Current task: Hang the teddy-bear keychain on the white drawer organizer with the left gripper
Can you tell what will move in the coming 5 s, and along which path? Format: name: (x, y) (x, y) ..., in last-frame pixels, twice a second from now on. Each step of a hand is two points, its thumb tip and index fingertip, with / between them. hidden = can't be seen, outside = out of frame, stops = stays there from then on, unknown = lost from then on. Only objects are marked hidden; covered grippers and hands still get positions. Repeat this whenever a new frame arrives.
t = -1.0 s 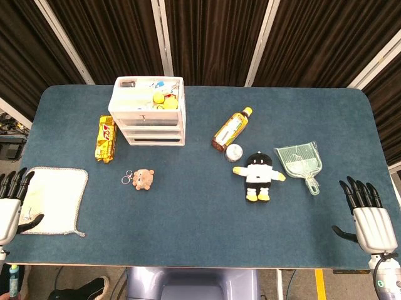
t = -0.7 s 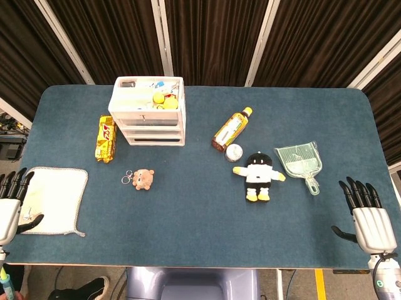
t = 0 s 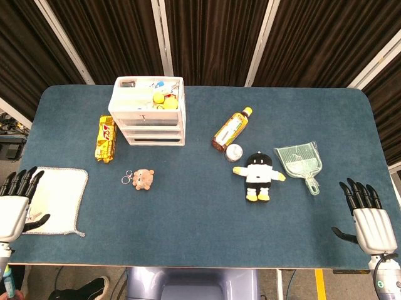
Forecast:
teddy-bear keychain: (142, 179) (142, 179) (142, 179) (142, 179) (142, 179) (142, 178) (145, 176) (158, 162) (155, 150) (149, 140) (146, 135)
left robot hand: (49, 215)/(43, 171) (83, 192)/(83, 179) (112, 184)/(112, 176) (123, 180)/(124, 174) (129, 179)/(129, 174) (132, 176)/(132, 171) (139, 164)/(139, 159) (156, 137)/(152, 138) (155, 123)/(150, 125) (149, 119)/(144, 120) (146, 117)/(142, 118)
right robot hand: (332, 228)/(340, 182) (333, 227)/(341, 182) (334, 226)/(345, 181) (335, 226)/(347, 180) (336, 225)/(349, 179) stops

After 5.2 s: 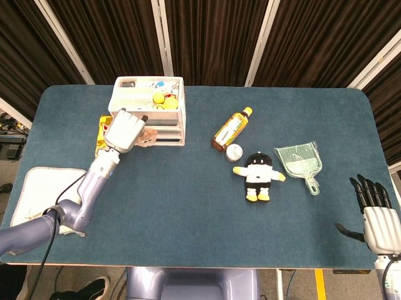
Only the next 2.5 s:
left robot hand: (146, 116)/(142, 118) (151, 117)/(144, 118) (150, 116)/(144, 117) (151, 115)/(143, 117) (154, 114)/(142, 117) (107, 164)/(107, 143)

